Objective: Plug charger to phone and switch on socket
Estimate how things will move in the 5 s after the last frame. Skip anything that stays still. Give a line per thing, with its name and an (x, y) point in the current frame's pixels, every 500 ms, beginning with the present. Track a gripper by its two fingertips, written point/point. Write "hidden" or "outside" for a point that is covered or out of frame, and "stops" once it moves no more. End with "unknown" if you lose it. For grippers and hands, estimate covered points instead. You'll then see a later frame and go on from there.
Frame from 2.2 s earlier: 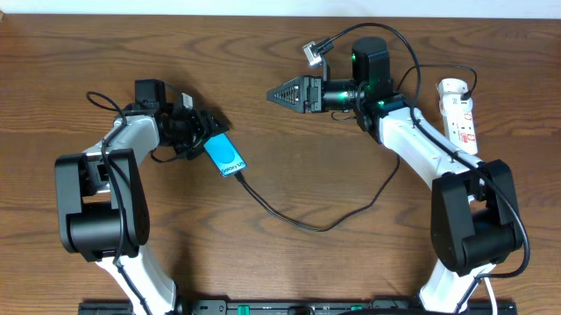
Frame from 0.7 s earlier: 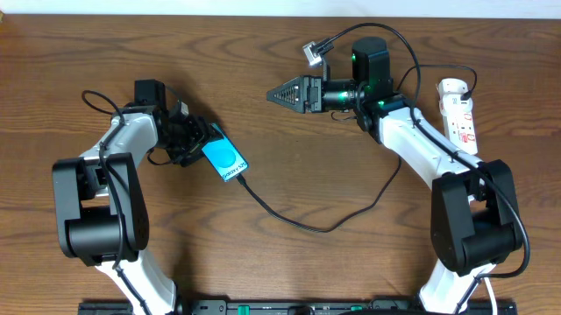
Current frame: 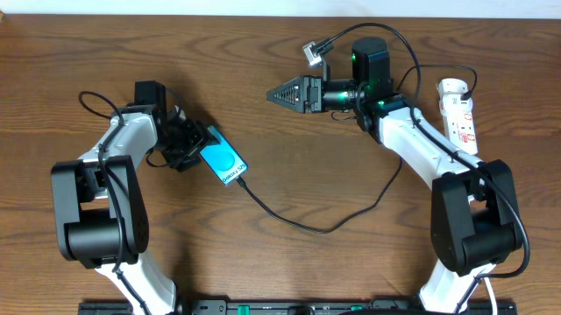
robot's left gripper: (198, 162)/(216, 145) (186, 165)/(206, 148) (164, 129)/(191, 108) (150, 119)/(183, 97) (150, 118)/(183, 97) (148, 119)/(182, 97) (148, 122)/(182, 100) stops
robot's right gripper: (269, 96)/(280, 98) (269, 96)/(280, 98) (273, 100)/(286, 103) (306, 117)/(333, 126) (363, 114)/(406, 125) (417, 124)/(460, 148) (465, 137)/(496, 175) (469, 138)/(499, 175) (473, 133)/(502, 169) (470, 148)/(495, 186) (491, 134)/(515, 173)

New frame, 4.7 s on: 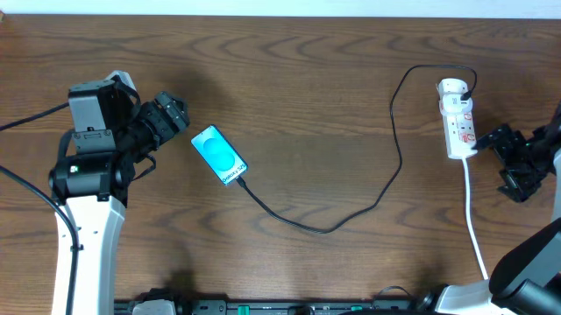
robot's right gripper: (476, 148)/(500, 187) (500, 118)/(526, 157) (481, 116)/(508, 151) (489, 112)/(515, 147) (492, 105)/(518, 139) (472, 121)/(498, 151) (481, 121)/(502, 144) (492, 128)/(492, 128) (481, 116)/(481, 116) (478, 114)/(478, 114) (475, 116)/(475, 116)

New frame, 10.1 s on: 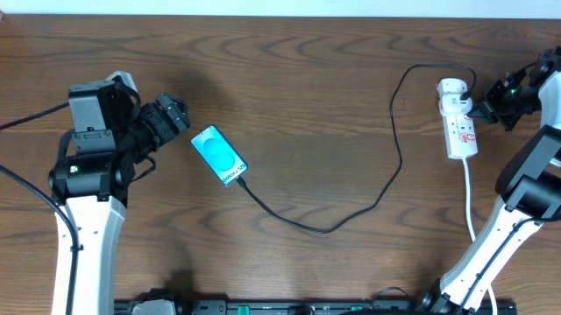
robot's right gripper: (468, 113)/(468, 113) (467, 113)/(467, 113) (468, 113)/(468, 113) (467, 113)/(467, 113) (474, 128)/(474, 128) (522, 144)/(522, 144) (520, 134)/(520, 134) (499, 115)/(499, 115) (477, 104)/(477, 104) (476, 105)/(476, 105) (476, 109)/(476, 109)

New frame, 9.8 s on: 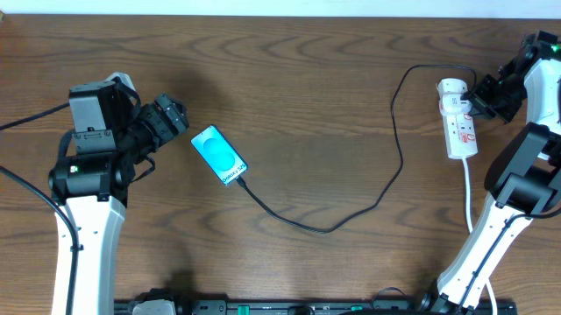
robot's right gripper: (470, 113)/(470, 113) (476, 119)/(476, 119) (480, 122)/(480, 122) (473, 118)/(473, 118) (473, 117)/(473, 117) stops

